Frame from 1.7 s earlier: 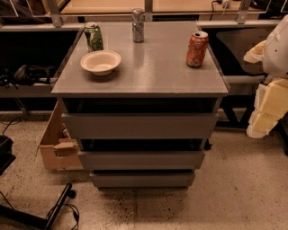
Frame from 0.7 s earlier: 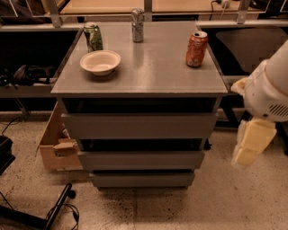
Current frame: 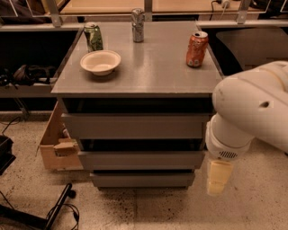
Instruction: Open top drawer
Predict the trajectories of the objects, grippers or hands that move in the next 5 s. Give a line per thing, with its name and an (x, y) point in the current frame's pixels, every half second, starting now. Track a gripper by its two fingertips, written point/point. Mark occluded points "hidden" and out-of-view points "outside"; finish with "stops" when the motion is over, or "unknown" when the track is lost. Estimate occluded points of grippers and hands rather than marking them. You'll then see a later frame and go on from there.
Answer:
gray top drawer: (140, 120) (140, 120) (140, 120) (140, 120) (140, 120) (140, 120) (140, 120) (140, 123) (140, 130) (140, 129) (140, 126)
robot gripper: (213, 194)/(208, 125) (203, 188)/(199, 127) (194, 178)/(191, 124) (186, 165)/(184, 119) (182, 158)/(181, 116) (179, 153)/(179, 116) (178, 146)/(178, 119) (182, 140)/(182, 124) (195, 140)/(194, 134) (198, 139)/(196, 134) (198, 140)/(196, 133)

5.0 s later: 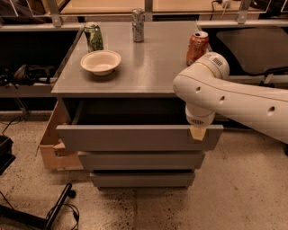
gray top drawer: (140, 126) (140, 126) (140, 126) (140, 126) (140, 129) (140, 134) (140, 141) stops
robot gripper: (198, 140)/(196, 133) (194, 148)/(194, 129) (191, 157)/(192, 126) (189, 163)/(191, 123) (190, 165)/(191, 130) (193, 165)/(193, 141) (198, 162)/(196, 154) (201, 159)/(199, 155) (202, 159)/(199, 155) (198, 173)/(197, 148) (195, 183)/(196, 140)

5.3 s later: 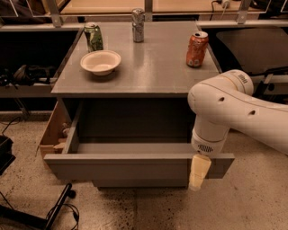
gray top drawer: (140, 141) (140, 141) (140, 141) (140, 142) (140, 142) (140, 154) (140, 161) (140, 166) stops
robot gripper: (194, 189)/(196, 135) (194, 203)/(196, 145) (194, 204)/(195, 146) (193, 204)/(194, 149) (194, 206)/(194, 158) (204, 207)/(202, 182) (209, 210)/(207, 196) (214, 220)/(211, 205) (215, 223)/(212, 208) (214, 223)/(212, 204) (213, 226)/(212, 192)

